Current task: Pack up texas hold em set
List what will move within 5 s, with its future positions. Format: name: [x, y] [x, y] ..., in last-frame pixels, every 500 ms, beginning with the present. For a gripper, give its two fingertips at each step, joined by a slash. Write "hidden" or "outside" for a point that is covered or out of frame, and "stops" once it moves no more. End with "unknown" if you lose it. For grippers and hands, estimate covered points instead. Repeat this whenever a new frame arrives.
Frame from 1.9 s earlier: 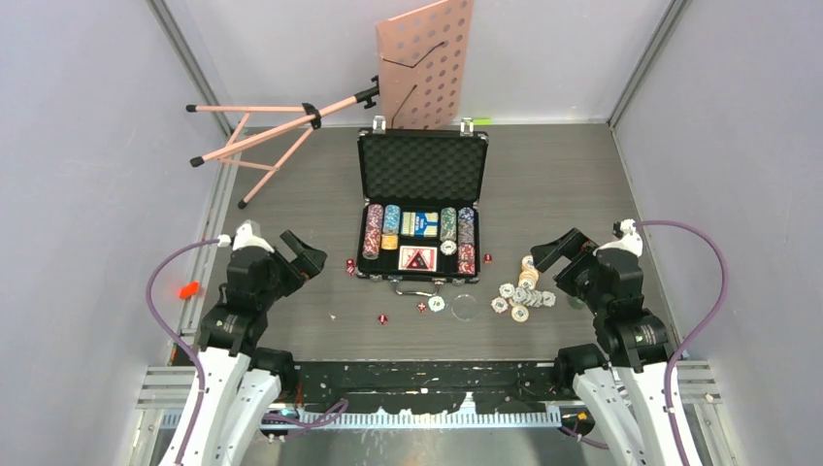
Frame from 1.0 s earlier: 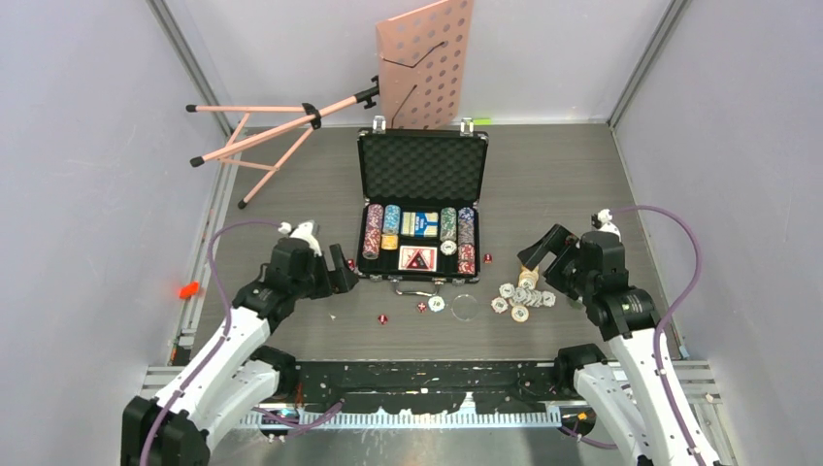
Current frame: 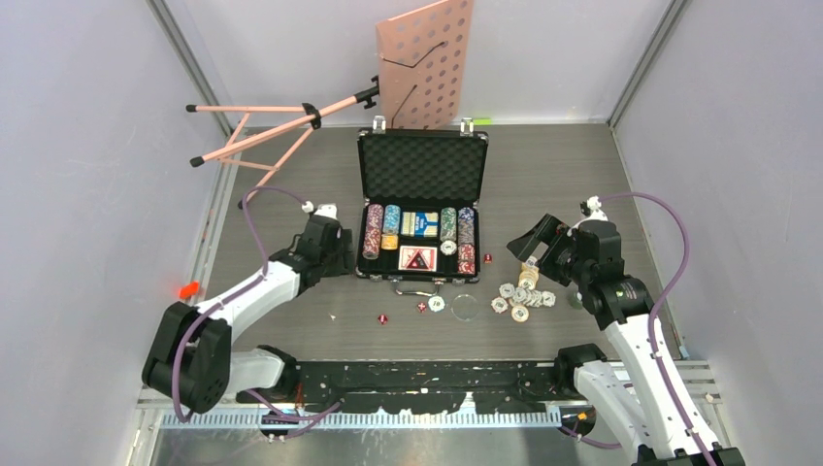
robot's left gripper: [328, 264]/[351, 262] [338, 259]/[353, 257] [338, 262]/[347, 261] [344, 253]/[346, 253] [338, 245]/[354, 244] [332, 255]/[353, 253] [341, 253]/[351, 252] [343, 247]/[350, 246] [366, 229]/[373, 228] [404, 234]/[411, 235] [403, 235]/[410, 236]

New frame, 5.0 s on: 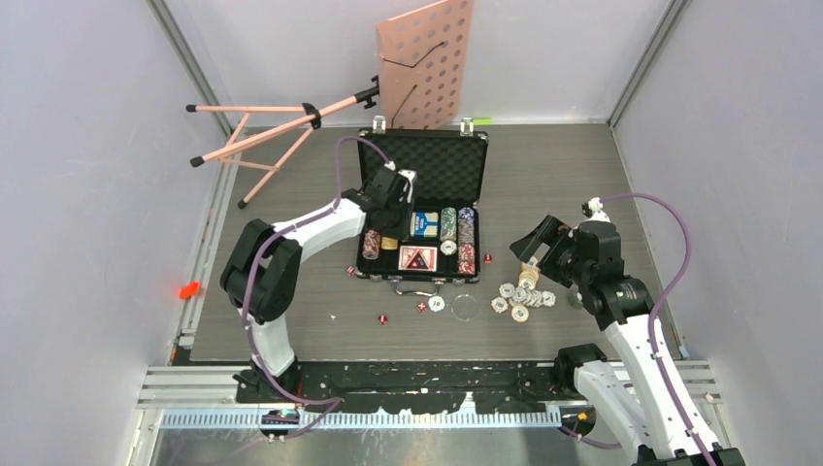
robot's left gripper: [402, 235]/[409, 237] [401, 235]/[411, 237] [402, 235]/[412, 238] [412, 231]/[417, 232] [407, 233]/[411, 234] [399, 230]/[411, 234] [397, 222]/[411, 226] [348, 234]/[384, 239] [328, 261]/[363, 259] [331, 269]/[365, 269] [331, 269]/[365, 269]
robot's right gripper: [514, 246]/[541, 262] [514, 246]/[542, 262] [514, 246]/[541, 262] [514, 246]/[541, 263] [514, 246]/[541, 263] [514, 246]/[542, 262] [514, 247]/[541, 263] [498, 261]/[516, 267] [485, 259]/[500, 262] [484, 255]/[495, 257] [486, 254]/[496, 255]

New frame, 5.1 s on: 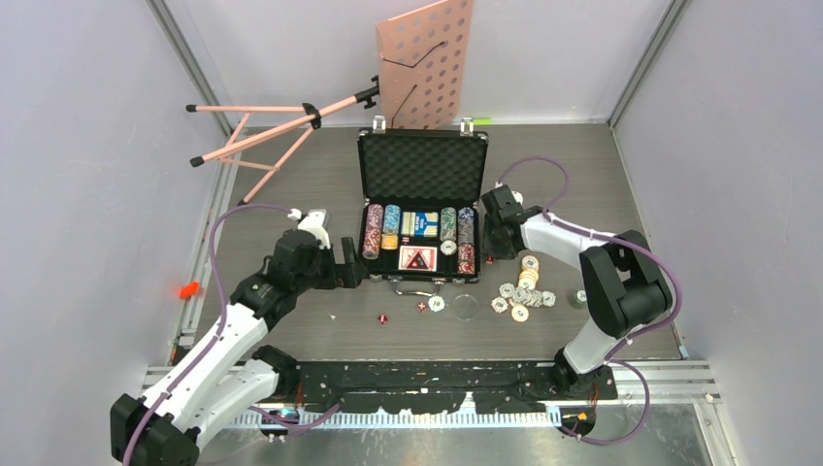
red die: [489, 260] [490, 260] [491, 261] [491, 261] [492, 261] [495, 259] hidden [422, 242] [415, 240] stops
robot's left gripper: [331, 269]/[365, 269] [329, 269]/[364, 270] [331, 271]/[365, 271] [332, 275]/[365, 275] [332, 275]/[365, 275] [332, 275]/[365, 274] [334, 277]/[367, 276] [341, 289]/[371, 289] [351, 282]/[377, 286] stops
robot's right gripper: [486, 255]/[497, 256] [487, 253]/[497, 254] [490, 256]/[496, 257] [489, 257]/[497, 258] [490, 257]/[497, 259] [494, 254]/[500, 255] [463, 231]/[470, 232] [422, 237]/[428, 238] [413, 236]/[419, 237] [410, 237]/[416, 238] [405, 237]/[419, 239]

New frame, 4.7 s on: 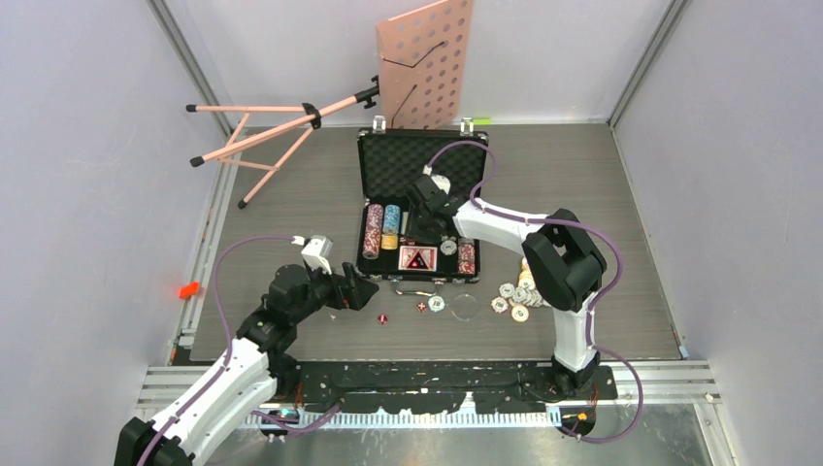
robot's left gripper: [350, 279]/[377, 285] [350, 279]/[377, 285] [351, 281]/[376, 286] [351, 281]/[376, 285] [351, 281]/[377, 286] [351, 281]/[376, 285] [351, 281]/[376, 285] [347, 283]/[375, 288] [358, 292]/[383, 299] stops
robot's right gripper: [407, 237]/[418, 239] [406, 236]/[419, 239] [412, 238]/[415, 238] [411, 238]/[414, 239] [413, 237]/[417, 239] [411, 238]/[415, 240] [411, 238]/[415, 240] [416, 234]/[426, 238] [418, 261]/[431, 260] [421, 312]/[431, 308] [414, 308]/[424, 303]

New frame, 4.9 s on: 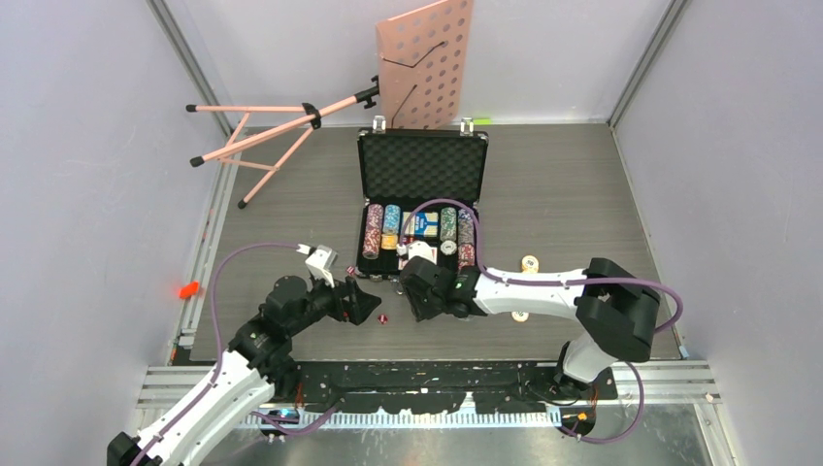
robot's right gripper: [415, 309]/[425, 304] [418, 306]/[428, 300] [419, 306]/[429, 301] [418, 307]/[428, 301] [417, 303]/[426, 298] [416, 303]/[426, 298] [416, 305]/[428, 298] [418, 303]/[425, 299] [413, 285]/[419, 282] [424, 240]/[430, 239] [418, 240]/[425, 240]

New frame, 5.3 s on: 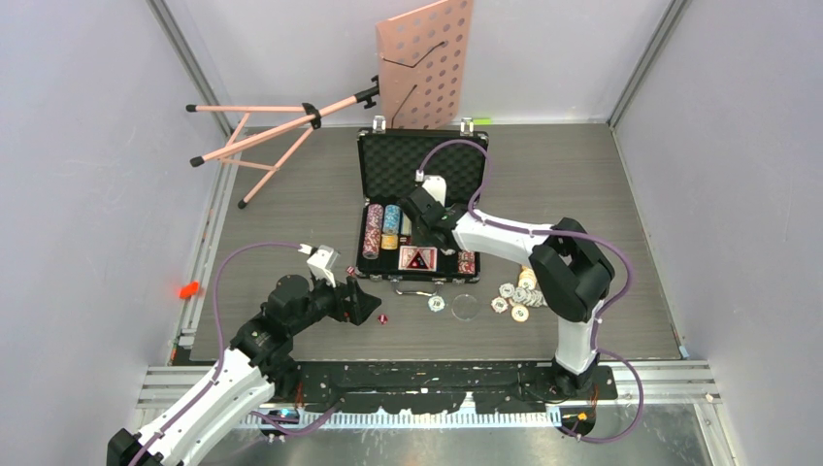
robot's left gripper: [355, 290]/[380, 299] [355, 290]/[380, 299] [355, 290]/[379, 299] [355, 290]/[379, 299] [352, 289]/[377, 297] [319, 281]/[347, 276] [310, 284]/[338, 276] stops
robot's right gripper: [418, 237]/[425, 237] [419, 238]/[425, 238] [416, 237]/[425, 238] [415, 236]/[428, 237] [391, 257]/[411, 254] [387, 312]/[400, 305] [376, 320]/[387, 312] [377, 319]/[386, 312] [381, 315]/[386, 311] [398, 258]/[404, 256] [433, 234]/[439, 234]

